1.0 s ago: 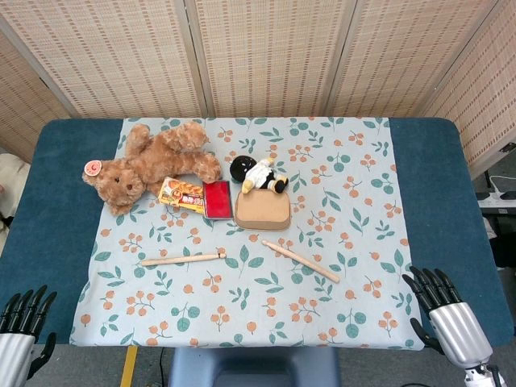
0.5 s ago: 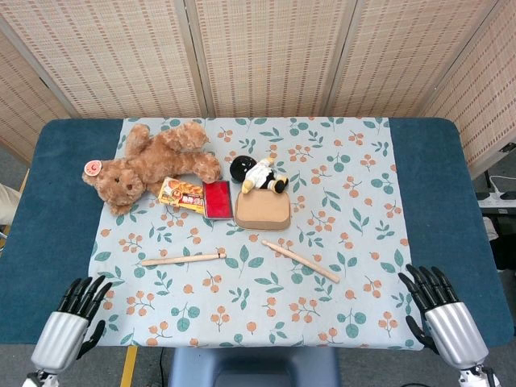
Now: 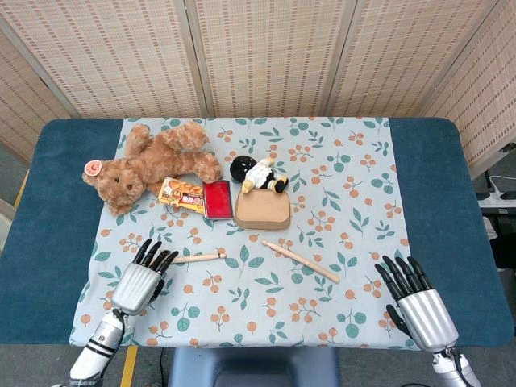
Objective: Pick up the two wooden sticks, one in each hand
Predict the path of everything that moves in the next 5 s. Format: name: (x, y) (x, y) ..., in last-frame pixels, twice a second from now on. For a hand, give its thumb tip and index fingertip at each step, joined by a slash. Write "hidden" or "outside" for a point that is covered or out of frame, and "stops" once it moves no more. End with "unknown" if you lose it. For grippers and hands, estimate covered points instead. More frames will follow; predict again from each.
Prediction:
wooden drumstick: (183, 260) (183, 260) (182, 260) (181, 261) (176, 260) (164, 264) (156, 264) (154, 264) (150, 262) stops
wooden drumstick: (301, 261) (301, 261) (301, 261) (301, 261) (301, 261) (301, 261) (301, 261) (302, 260) (302, 260) (301, 272) (301, 269)
left robot hand: (163, 280)/(178, 252) (177, 274)/(190, 248) (177, 267)/(185, 252) (176, 266)/(182, 252) (169, 265)/(175, 250) (157, 270)/(162, 256) (148, 269)/(152, 256) (148, 269)/(152, 255) (144, 268)/(148, 253) stops
right robot hand: (388, 306)/(376, 264) (389, 301)/(377, 260) (393, 301)/(380, 260) (393, 299)/(381, 259) (382, 292)/(371, 254) (351, 280)/(343, 254) (327, 278)/(320, 254) (317, 272)/(312, 251) (312, 269)/(309, 252) (312, 272)/(310, 256) (311, 273)/(310, 257)

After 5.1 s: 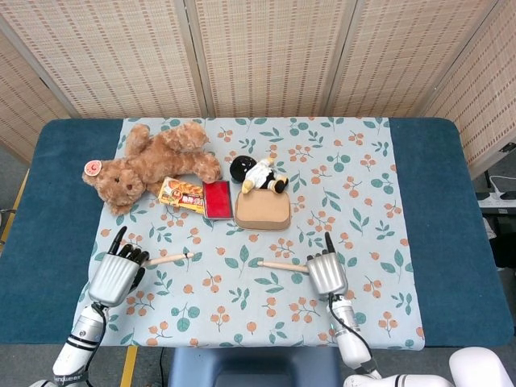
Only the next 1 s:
wooden drumstick: (149, 262) (162, 258) (188, 262)
wooden drumstick: (301, 268) (285, 271) (268, 271)
left robot hand: (143, 268)/(148, 253) (156, 264)/(160, 249) (181, 268)/(185, 253)
right robot hand: (311, 273)/(310, 257) (303, 276)/(299, 258) (290, 277)/(285, 258)

